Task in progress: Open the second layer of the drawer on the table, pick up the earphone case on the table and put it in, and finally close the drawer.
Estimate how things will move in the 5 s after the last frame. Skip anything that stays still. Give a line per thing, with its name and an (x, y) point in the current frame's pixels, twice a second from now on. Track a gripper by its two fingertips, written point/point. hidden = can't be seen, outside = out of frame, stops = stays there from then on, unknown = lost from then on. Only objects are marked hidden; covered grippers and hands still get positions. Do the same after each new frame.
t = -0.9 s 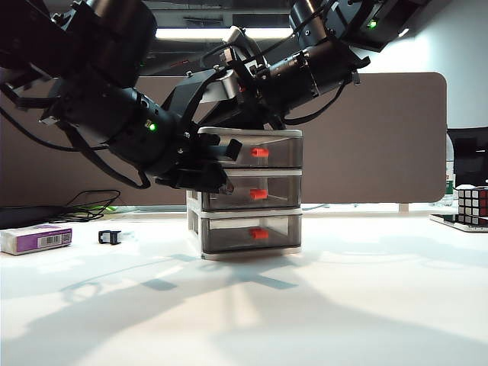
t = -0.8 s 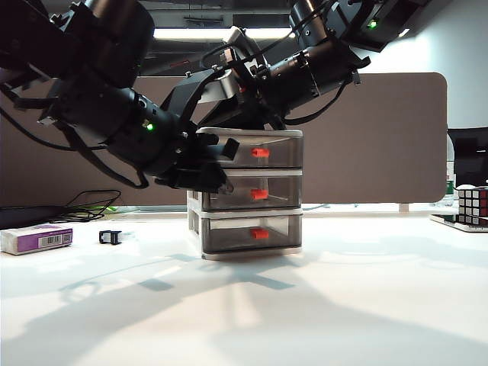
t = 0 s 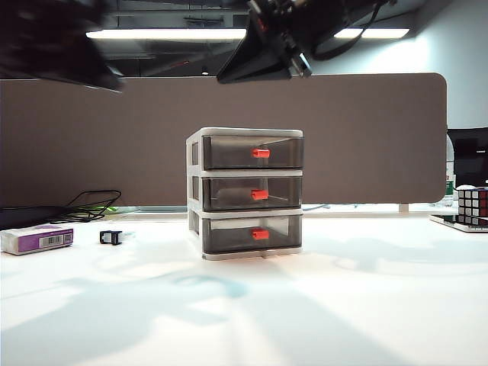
robot's left gripper: (111, 80)/(114, 80) outside outside outside outside outside outside outside outside outside outside
robot's right gripper: (221, 76)/(221, 76) (262, 50)/(262, 50) (339, 10)/(339, 10) (403, 2)/(403, 2) outside outside outside outside outside outside outside

